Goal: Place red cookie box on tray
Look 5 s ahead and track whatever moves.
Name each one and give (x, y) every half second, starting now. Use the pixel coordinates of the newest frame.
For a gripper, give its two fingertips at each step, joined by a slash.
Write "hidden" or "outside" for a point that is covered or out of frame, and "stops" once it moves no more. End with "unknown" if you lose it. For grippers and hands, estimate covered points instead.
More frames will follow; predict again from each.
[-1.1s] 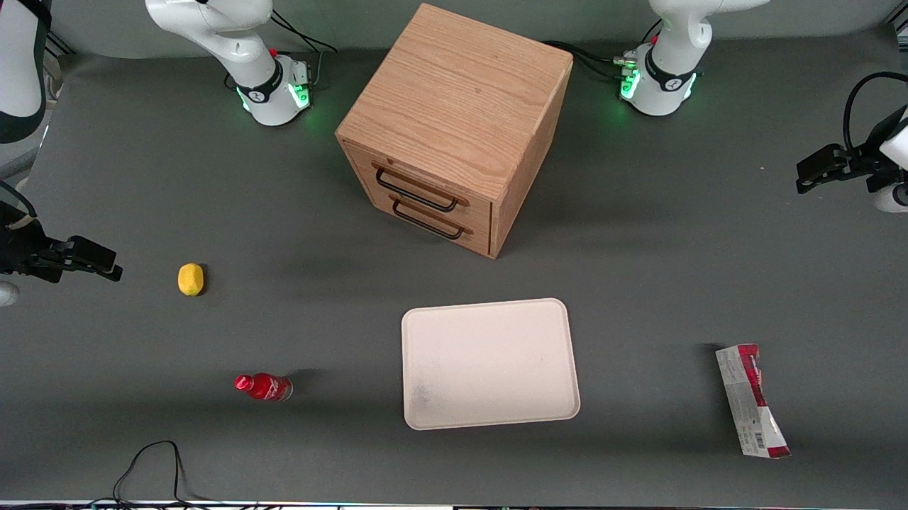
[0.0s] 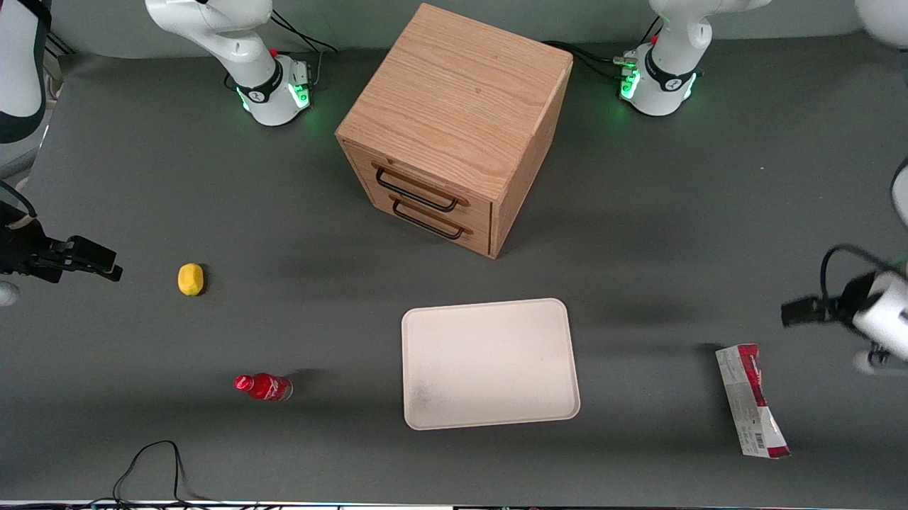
red cookie box: (752, 401) (752, 401) (752, 401) (751, 400) (762, 373) (670, 336) (577, 341) (560, 348) stops
gripper: (786, 319)/(844, 320) (745, 393)/(794, 393) (725, 393)/(756, 393) (737, 392)/(745, 392) (757, 369)/(763, 369) (657, 319)/(663, 319) (559, 333)/(565, 333) (552, 345)/(557, 345) (539, 352)/(573, 354) (667, 318)/(722, 314) (754, 227)/(812, 227)

